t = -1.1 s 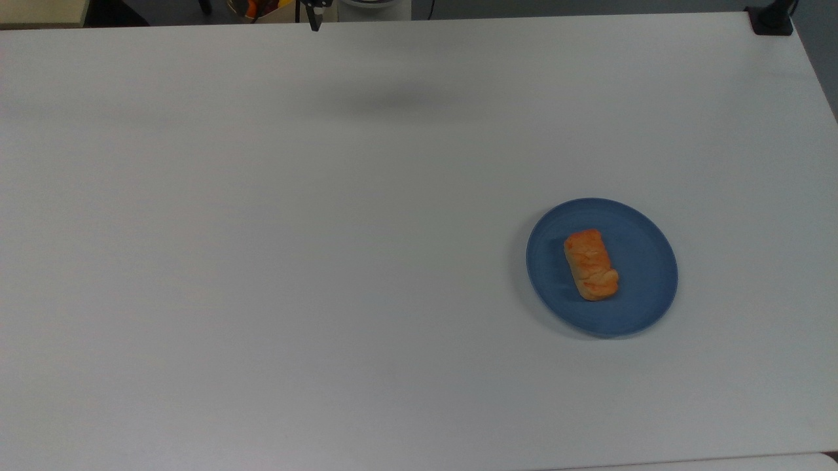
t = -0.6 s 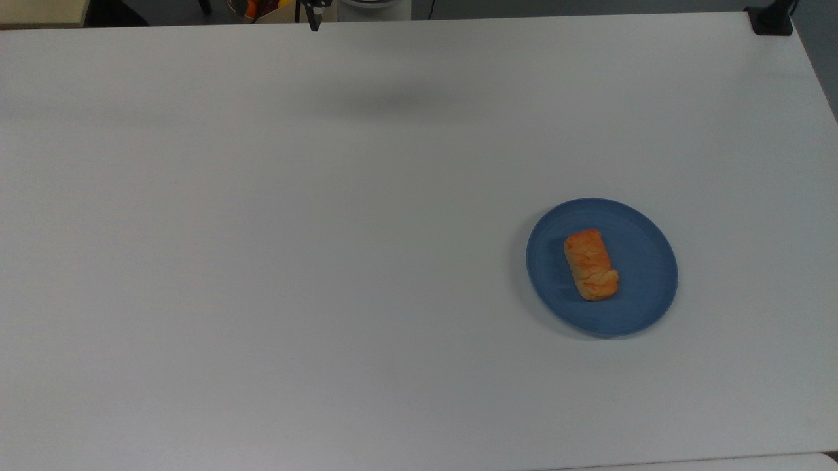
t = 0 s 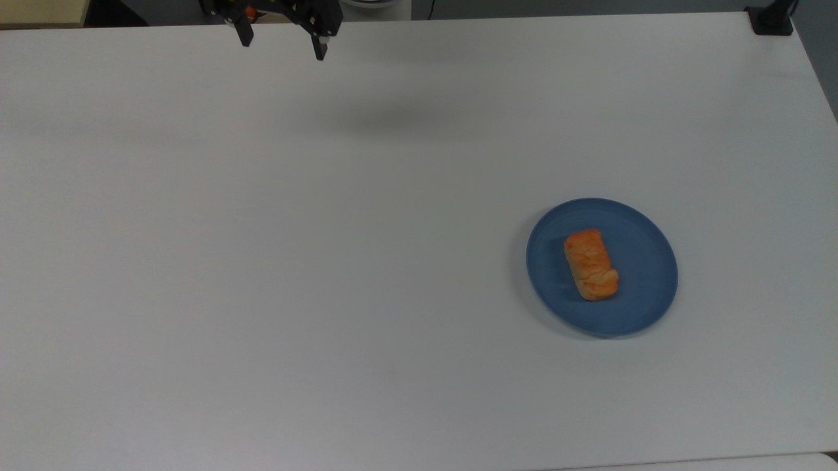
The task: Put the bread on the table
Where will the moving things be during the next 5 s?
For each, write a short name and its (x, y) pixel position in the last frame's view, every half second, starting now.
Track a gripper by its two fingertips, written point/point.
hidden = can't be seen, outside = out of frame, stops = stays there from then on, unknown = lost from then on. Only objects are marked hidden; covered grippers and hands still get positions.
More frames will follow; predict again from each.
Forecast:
golden brown bread: (591, 264) (591, 264) (591, 264) (591, 264) (591, 264) (591, 264) (592, 265) (599, 268) (599, 258) (534, 211) (377, 160)
gripper: (256, 57)/(322, 66) (372, 138)/(440, 136) (510, 177)/(578, 169) (560, 222)/(625, 216) (568, 250)/(630, 246) (564, 260)/(623, 257) (571, 261)/(623, 259) (587, 267)/(602, 266) (600, 259)/(610, 258) (539, 205)/(547, 205) (370, 159)/(380, 159)

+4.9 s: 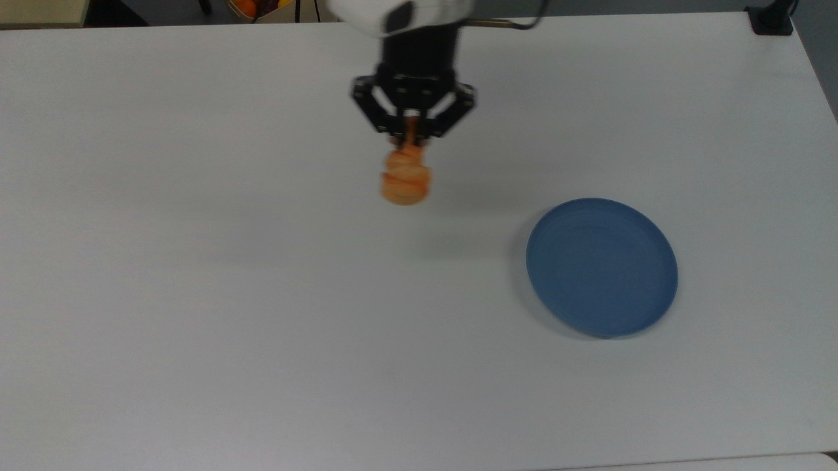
golden brown bread: (407, 164) (208, 138) (106, 103) (63, 90) (58, 120) (70, 143) (73, 141) (83, 137) stops
gripper: (401, 161)/(410, 162) (213, 139)/(222, 140) (100, 108)/(109, 109) (68, 102)/(76, 102) (61, 136)/(69, 135) (70, 158)/(77, 158) (59, 159)/(85, 156) (41, 156)/(98, 150) (40, 156)/(97, 150) (33, 143)/(91, 143) (71, 65)/(134, 67)

